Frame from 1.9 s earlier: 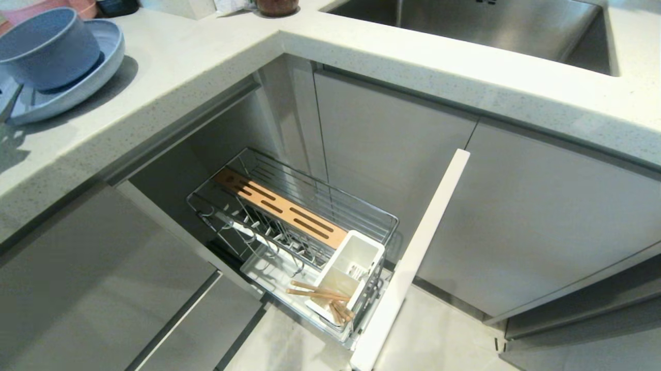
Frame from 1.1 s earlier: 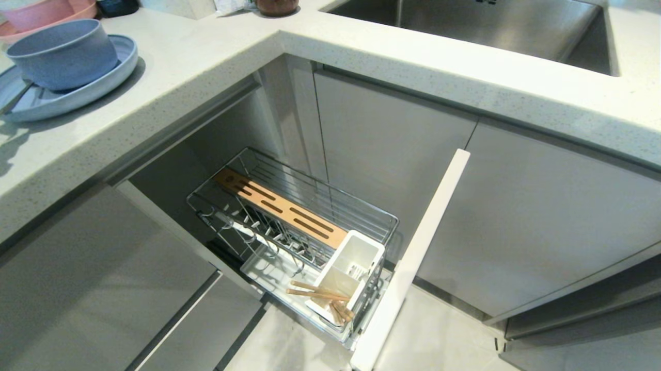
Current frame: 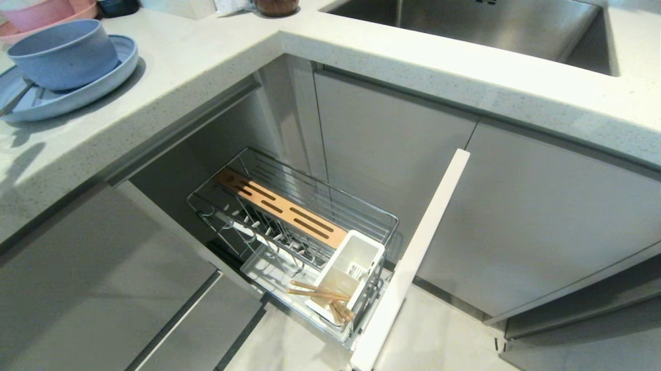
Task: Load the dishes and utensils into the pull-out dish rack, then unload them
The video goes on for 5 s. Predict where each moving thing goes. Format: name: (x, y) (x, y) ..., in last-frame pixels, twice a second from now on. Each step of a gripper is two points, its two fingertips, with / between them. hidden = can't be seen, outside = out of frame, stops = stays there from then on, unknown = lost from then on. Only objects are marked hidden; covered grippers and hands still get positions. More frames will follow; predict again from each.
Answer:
robot's left gripper: outside (101, 111)/(102, 110) (156, 180)/(157, 180) (209, 229)/(210, 228) (249, 292)/(288, 287) (260, 316)/(316, 312) (268, 314)/(323, 306) (281, 317)/(335, 302) (284, 319)/(337, 301) (292, 316)/(331, 303) (310, 313)/(314, 311)

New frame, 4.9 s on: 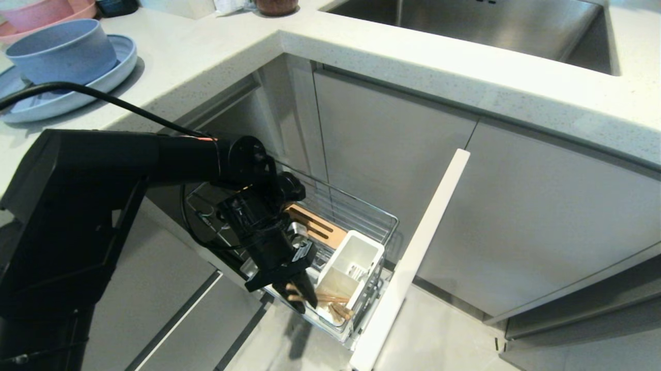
wooden chopstick: (318, 299) (320, 300) (320, 299) (316, 295) (309, 288) (303, 280) (293, 277) (286, 274) (279, 272) (270, 267) (254, 260)
wooden chopstick: (317, 294) (318, 296) (317, 296) (314, 293) (310, 289) (305, 286) (299, 288) (295, 285) (291, 283) (284, 281) (270, 273)
robot's left gripper: (306, 312)/(316, 309) (314, 314)/(318, 312) (313, 315)/(317, 314) (307, 310)/(311, 309) (297, 302)/(301, 301) (290, 296)/(294, 295) (281, 297)/(285, 296) (273, 294)/(278, 293) (268, 291)/(272, 289) (257, 291)/(261, 290) (243, 286)/(247, 285)

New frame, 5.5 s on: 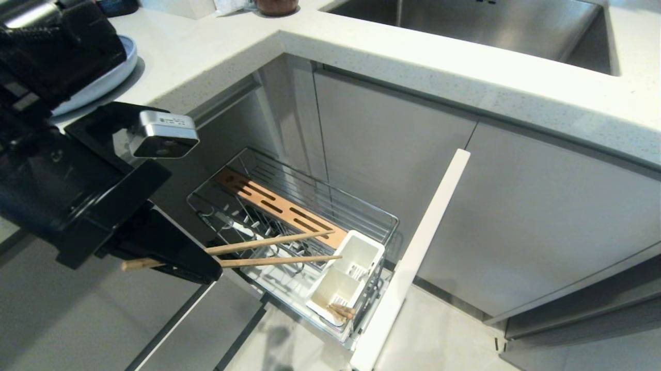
wooden chopstick: (227, 248) (194, 231) (161, 213) (122, 185) (93, 131) (78, 113) (30, 38) hidden hidden hidden hidden
wooden chopstick: (244, 262) (220, 245) (196, 229) (163, 219) (129, 251) hidden hidden hidden hidden (292, 368) (292, 368)
robot's left gripper: (216, 279)/(220, 278) (183, 274)/(187, 274) (145, 258)/(148, 257) (101, 228)/(103, 227) (45, 188)/(46, 186) (28, 174)/(29, 171) outside outside outside outside outside

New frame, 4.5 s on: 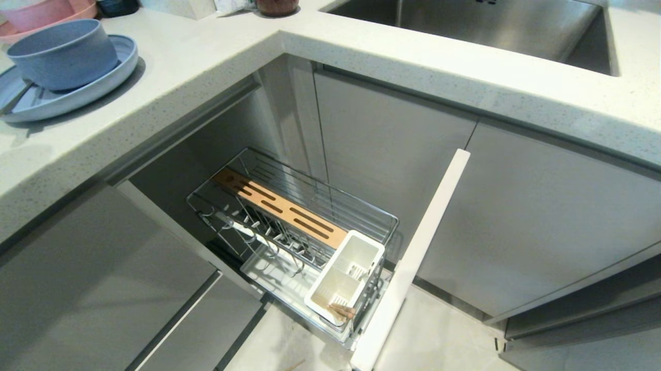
pull-out dish rack drawer: (315, 247) (315, 247) (315, 247) (315, 247) (315, 247) (315, 247) (315, 247) (315, 247) (313, 246) (304, 240) (293, 232)
robot's left gripper: outside outside outside outside outside outside (347, 141)/(349, 140) (437, 268)/(439, 268) (434, 302)/(436, 302) (407, 281)/(409, 281) (369, 247)/(371, 247)

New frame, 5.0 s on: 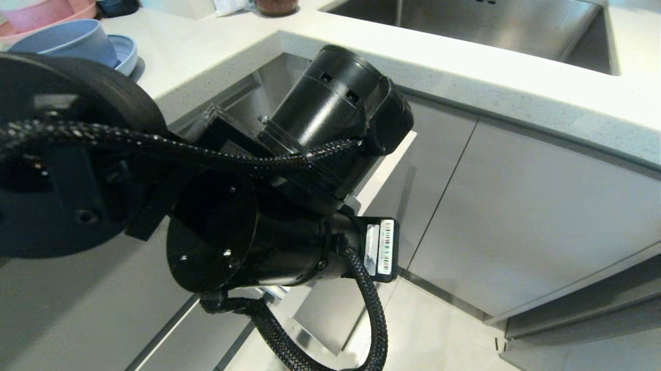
wooden chopstick: hidden hidden (2, 146) (2, 146) (2, 146) (3, 146) (4, 146) (4, 146) (5, 146) (5, 146) (34, 150)
pull-out dish rack drawer: (293, 232) (273, 214) (248, 195) (231, 183) (228, 181) (228, 181) (228, 181) (228, 181) (228, 181) (228, 181) (235, 191)
blue bowl: (64, 56) (64, 56) (64, 56) (64, 56) (64, 56) (64, 56) (64, 56) (64, 56) (65, 56) (66, 56) (91, 69)
blue plate: (63, 78) (63, 78) (63, 78) (63, 78) (63, 78) (63, 78) (63, 78) (63, 78) (64, 78) (65, 78) (85, 90)
metal spoon: hidden hidden hidden hidden hidden hidden (18, 95) (18, 95) (19, 95) (19, 95) (46, 104)
robot's left gripper: (369, 247)/(371, 247) (304, 201)/(306, 201) (216, 167)/(217, 167) (202, 159)/(203, 159) (200, 152)/(202, 152) (41, 58)/(42, 58) outside outside outside outside outside

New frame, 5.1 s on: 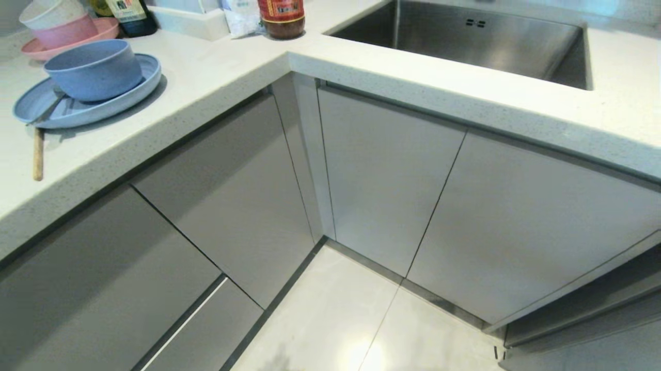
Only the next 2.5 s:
wooden chopstick: (39, 150) (88, 160) (125, 170) (153, 182) (164, 187) (165, 188)
pull-out dish rack drawer: (237, 193) (251, 208) (260, 228) (268, 247) (271, 254) (272, 255)
blue bowl: (95, 71) (137, 97) (168, 120) (190, 140) (199, 148) (200, 149)
blue plate: (89, 92) (130, 114) (160, 134) (184, 152) (193, 160) (194, 161)
metal spoon: (51, 105) (100, 124) (135, 141) (162, 157) (173, 163) (175, 164)

